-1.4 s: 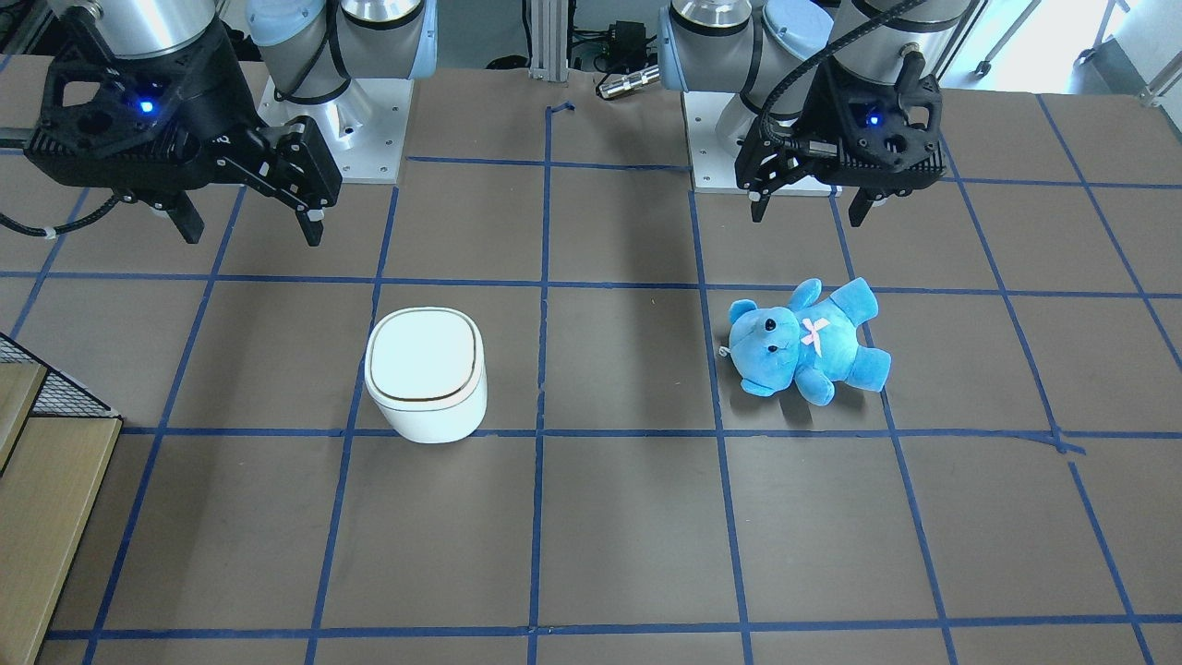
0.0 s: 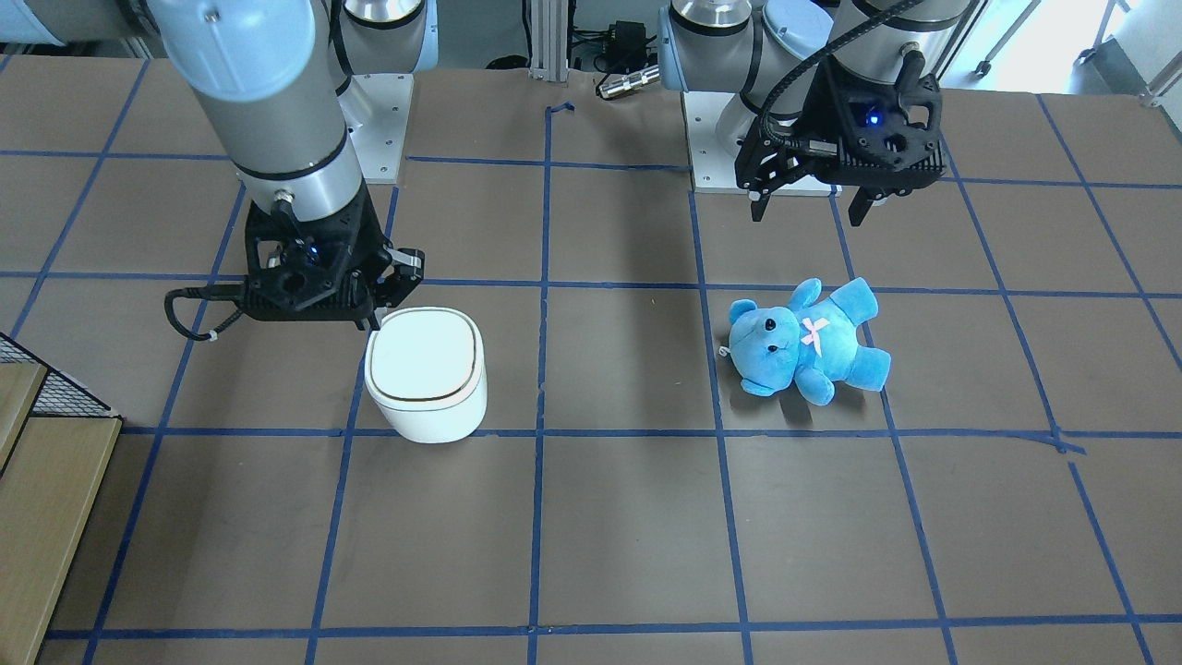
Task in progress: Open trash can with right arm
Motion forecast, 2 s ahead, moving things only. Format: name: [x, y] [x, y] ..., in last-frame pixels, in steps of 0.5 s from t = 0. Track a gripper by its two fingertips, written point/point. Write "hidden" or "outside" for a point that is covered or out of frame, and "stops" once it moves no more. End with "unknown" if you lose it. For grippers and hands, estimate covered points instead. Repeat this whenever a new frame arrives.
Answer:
white trash can lid: [423, 351] [425, 351] [427, 351] [430, 349] [443, 332]
left gripper: [360, 329]/[375, 329] [370, 338]/[384, 338] [380, 347]/[393, 347] [378, 346]/[401, 345] [312, 284]/[404, 281]

